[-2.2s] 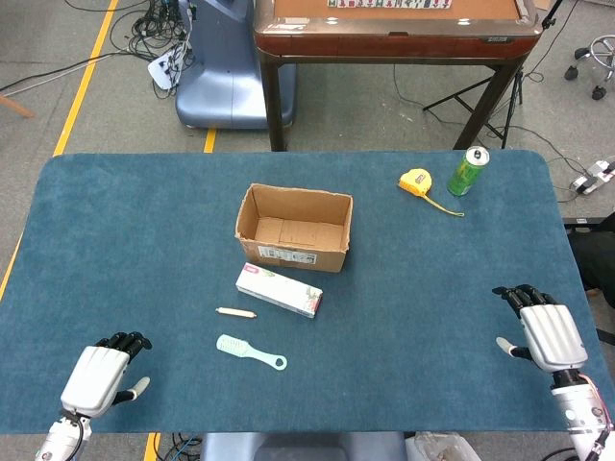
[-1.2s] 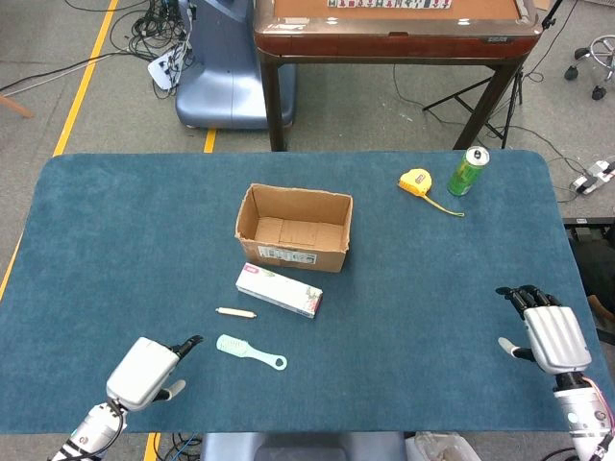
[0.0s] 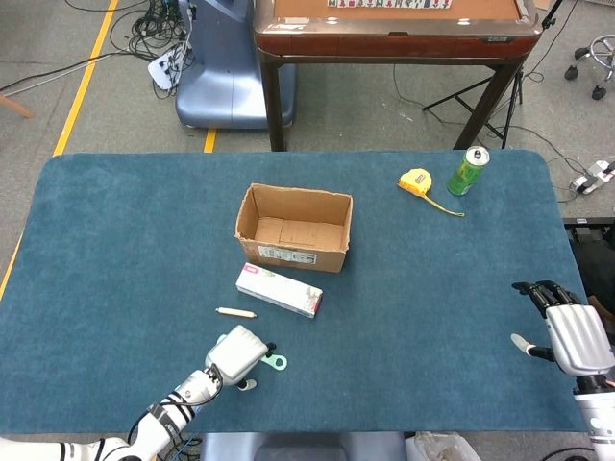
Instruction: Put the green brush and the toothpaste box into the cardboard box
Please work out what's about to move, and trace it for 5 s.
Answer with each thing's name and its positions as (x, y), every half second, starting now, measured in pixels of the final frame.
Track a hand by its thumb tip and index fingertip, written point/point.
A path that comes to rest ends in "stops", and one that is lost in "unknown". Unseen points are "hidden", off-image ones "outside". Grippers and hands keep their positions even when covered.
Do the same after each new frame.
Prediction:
green brush: (250, 352) (250, 352) (250, 352) (250, 352) (250, 353) (249, 354) (247, 357) (245, 357) (244, 357) (241, 356) (234, 353)
left robot hand: (255, 383)/(274, 347) (256, 373)/(271, 341) (256, 368)/(269, 338) (256, 366)/(268, 336) (257, 365)/(267, 336) (257, 365)/(264, 338) (256, 365)/(260, 341) (254, 365)/(257, 343) (253, 364)/(254, 344) (250, 362)/(251, 345) (243, 357)/(243, 342)

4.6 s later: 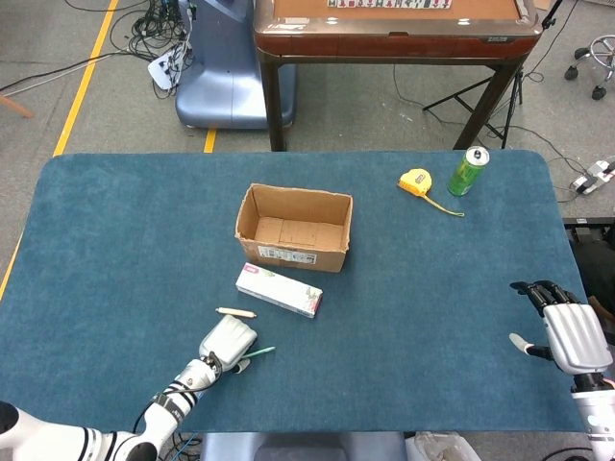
green brush: (240, 356) (233, 352) (223, 345) hidden hidden hidden hidden hidden hidden hidden hidden
left robot hand: (249, 361)/(250, 345) (241, 356)/(241, 341) (231, 348)/(232, 334) (230, 341)/(235, 325) (228, 334)/(238, 315) (219, 322)/(231, 296) (209, 305)/(223, 276) (211, 287)/(228, 257) (222, 267)/(238, 236) (255, 260)/(273, 231) (282, 253)/(300, 225)

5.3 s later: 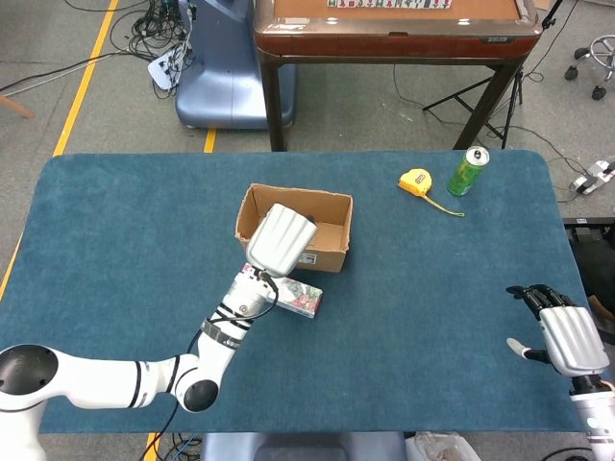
green brush: hidden (302, 236) (317, 235) stops
left robot hand: (293, 249)/(310, 220) (309, 255)/(326, 220) (313, 260)/(335, 212) (273, 293)/(297, 242) (262, 323)/(281, 284) (270, 338)/(290, 297) (276, 329)/(296, 286) (280, 323)/(300, 279) (282, 318)/(304, 277) (282, 316)/(304, 282) (285, 320)/(306, 288)
right robot hand: (507, 339)/(506, 289) (507, 339)/(506, 289) (507, 340)/(506, 290) (507, 339)/(506, 289) (511, 337)/(512, 288) (517, 336)/(518, 286) stops

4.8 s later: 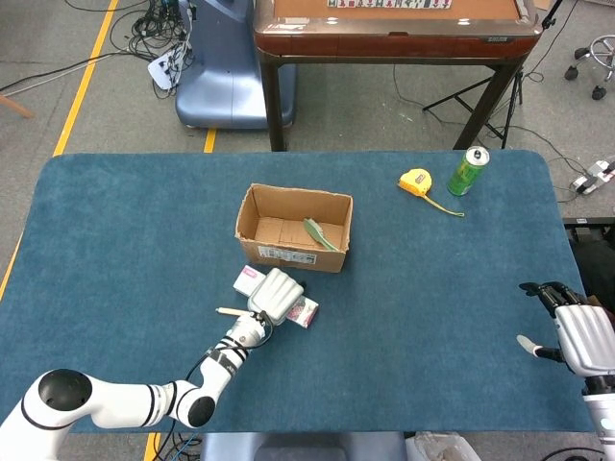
white and pink toothpaste box: (276, 297) (283, 302) (255, 287) (250, 267) (274, 256) (302, 250) (318, 247) (324, 237) stops
left robot hand: (283, 316)/(304, 285) (288, 326)/(308, 291) (261, 314)/(282, 275) (259, 295)/(277, 252) (284, 284)/(303, 242) (312, 277)/(332, 233) (331, 275)/(351, 232) (336, 271)/(353, 221) (332, 269)/(349, 216) (305, 275)/(323, 225) (237, 299)/(255, 248)

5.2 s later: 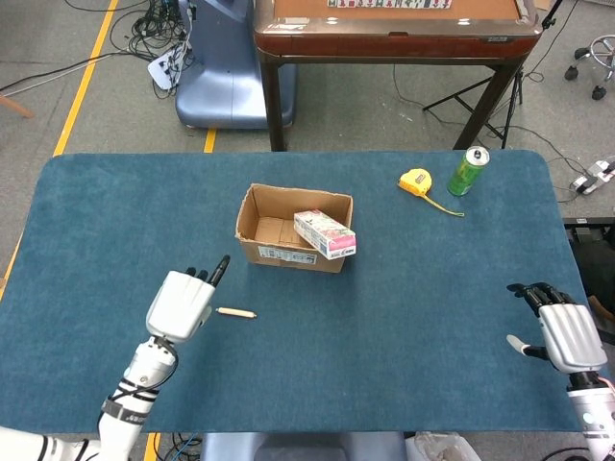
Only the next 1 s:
left robot hand: (209, 309)/(228, 256) (161, 348)/(167, 296) (129, 371)/(126, 322)
right robot hand: (508, 336)/(507, 287) (497, 334)/(495, 290) (491, 334)/(487, 291)

